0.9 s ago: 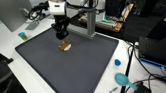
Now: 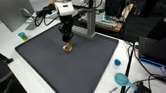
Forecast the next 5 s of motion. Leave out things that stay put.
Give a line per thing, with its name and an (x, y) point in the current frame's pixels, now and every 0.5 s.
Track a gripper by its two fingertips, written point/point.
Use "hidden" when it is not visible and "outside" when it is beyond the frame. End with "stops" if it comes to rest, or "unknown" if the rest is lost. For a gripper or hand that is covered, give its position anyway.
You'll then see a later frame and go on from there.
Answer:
wooden roller with black grip block: (68, 43) (72, 44) (73, 43) (70, 40) (68, 40) (68, 41) (67, 42) (67, 42) (65, 42) (64, 41) (63, 38)
gripper: (67, 37)/(70, 33) (72, 38)/(75, 34) (71, 35)/(74, 31) (67, 33)/(70, 29) (66, 34)/(70, 31) (67, 36)/(70, 33) (65, 36)/(69, 32) (65, 36)/(68, 32) (64, 36)/(67, 33) (63, 37)/(67, 33) (60, 36)/(65, 33)

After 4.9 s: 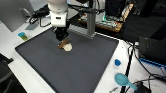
wooden roller with black grip block: (63, 40) (62, 34) (77, 12) (82, 15) (87, 16) (89, 13) (83, 13) (80, 13) (79, 12) (81, 10) (82, 11)
gripper: (61, 36)/(65, 33) (59, 27)/(65, 25) outside outside (85, 4)/(93, 5) outside/(96, 2) outside/(85, 0) (76, 1)/(81, 3) (78, 0)/(83, 1) outside outside

